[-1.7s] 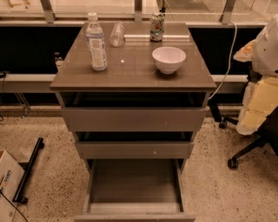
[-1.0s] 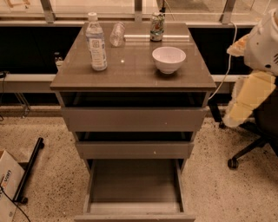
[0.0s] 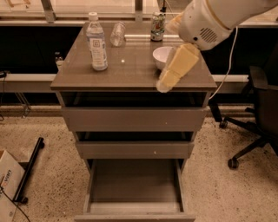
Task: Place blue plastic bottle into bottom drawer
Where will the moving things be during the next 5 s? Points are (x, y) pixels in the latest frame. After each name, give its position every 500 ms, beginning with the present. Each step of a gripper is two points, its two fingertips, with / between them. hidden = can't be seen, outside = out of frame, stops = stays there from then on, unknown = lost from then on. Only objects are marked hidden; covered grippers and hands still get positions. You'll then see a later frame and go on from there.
clear plastic bottle with blue and white label: (96, 42) (96, 42) (96, 42) (96, 42) (96, 42) (96, 42) (96, 42) (96, 42) (96, 42) (94, 43) (91, 46)
robot gripper with yellow fingers: (162, 89)/(166, 27) (153, 82)/(158, 23) (145, 80)/(152, 24) (131, 78)/(142, 23) (114, 70)/(132, 19) (102, 62)/(124, 19) (93, 58)/(117, 20) (86, 55)/(109, 21) (79, 52)/(100, 21) (76, 48)/(92, 24) (78, 42)/(86, 29)

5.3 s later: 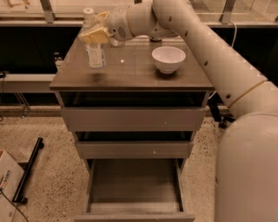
clear plastic bottle with blue and white label: (93, 39) (88, 39) (89, 48) (95, 60) (101, 84) (107, 107) (113, 120) (116, 121) (120, 121) (126, 128) (133, 135)
robot gripper with yellow fingers: (80, 37)/(86, 23) (71, 39)/(79, 17) (70, 49)/(78, 22) (77, 63)/(85, 34) (86, 87)/(93, 59) (96, 112)/(102, 85) (106, 126)/(109, 100) (109, 127)/(112, 101) (113, 127)/(115, 103) (119, 133)/(121, 112) (126, 139)/(131, 121)

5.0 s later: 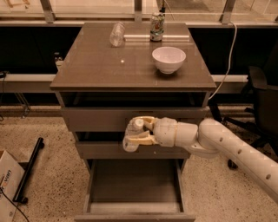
clear plastic bottle with blue and white label: (133, 135) (131, 138) (131, 149) (133, 162) (136, 176) (134, 177) (132, 179) (132, 181) (132, 183) (132, 185) (132, 189)
robot gripper with yellow fingers: (126, 139)/(131, 121) (124, 142)/(128, 123) (124, 152)/(128, 134) (126, 165)/(131, 148) (129, 178)/(134, 163) (126, 178)/(132, 164) (124, 179)/(131, 166) (125, 181)/(131, 169) (125, 183)/(132, 171) (125, 184)/(131, 173) (125, 188)/(131, 177)

